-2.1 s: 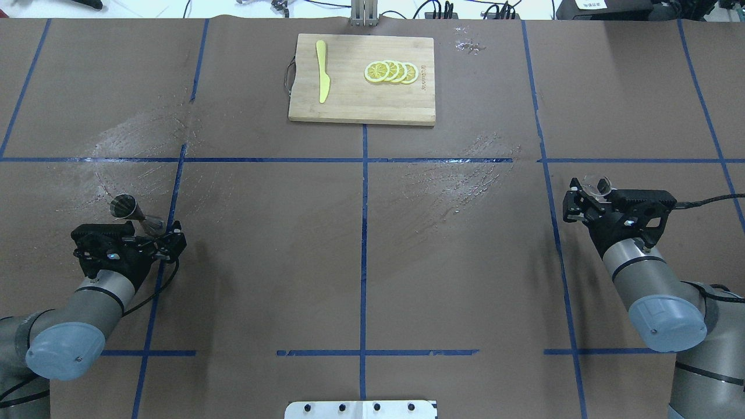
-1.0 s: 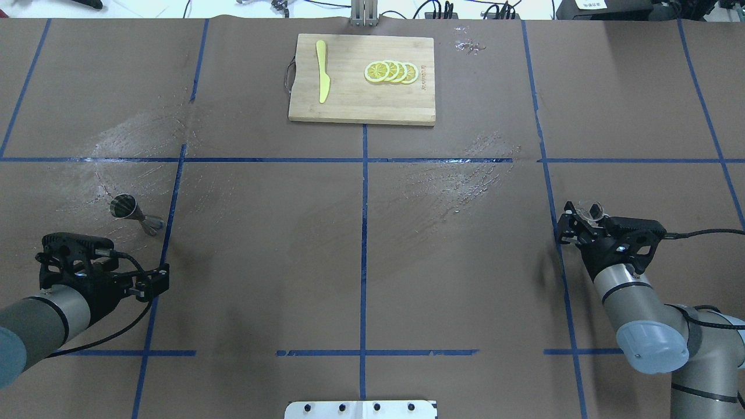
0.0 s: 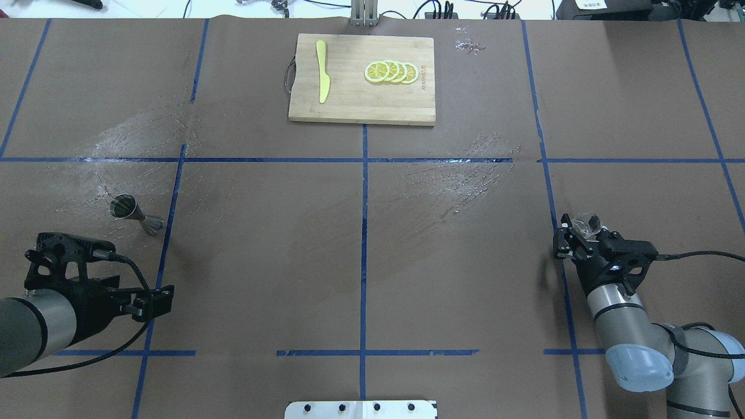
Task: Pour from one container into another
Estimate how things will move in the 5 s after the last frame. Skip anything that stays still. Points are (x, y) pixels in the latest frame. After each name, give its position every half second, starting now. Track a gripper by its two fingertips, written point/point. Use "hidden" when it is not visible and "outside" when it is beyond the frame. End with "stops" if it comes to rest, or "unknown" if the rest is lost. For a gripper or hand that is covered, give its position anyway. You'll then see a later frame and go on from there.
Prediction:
robot's left gripper: (121, 280)/(171, 290) (123, 283)/(173, 295) (126, 282)/(175, 294) (126, 282)/(175, 294) (126, 282)/(176, 294) (127, 282)/(177, 294) (128, 281)/(177, 292) (134, 280)/(182, 293) (133, 275)/(182, 288) (126, 257)/(174, 273) (102, 225)/(149, 246)
robot's right gripper: (565, 215)/(590, 217) (557, 219)/(600, 221) (555, 218)/(598, 221) (554, 218)/(596, 221) (555, 217)/(594, 220) (552, 219)/(595, 221) (553, 231)/(596, 232) (558, 266)/(602, 262) (581, 296)/(626, 289) (606, 313)/(653, 306) (639, 288)/(691, 280)

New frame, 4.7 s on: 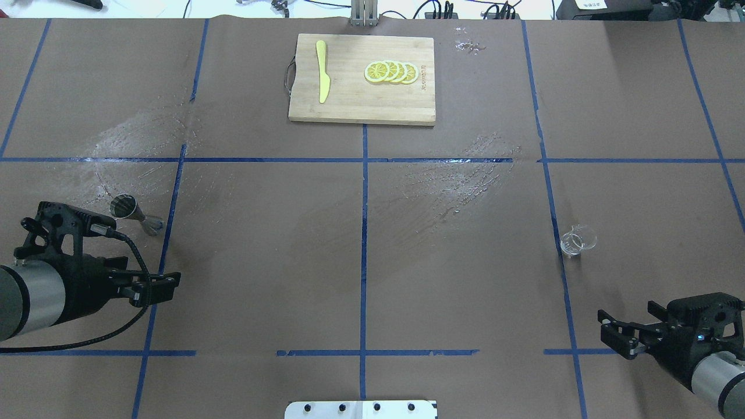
robot's left gripper: (121, 248)/(169, 265) (83, 207)/(129, 231) (6, 128)/(56, 159) outside outside outside outside outside outside outside outside
robot's right gripper: (614, 309)/(664, 302) (655, 273)/(708, 264) (708, 236)/outside outside outside outside outside outside outside outside outside

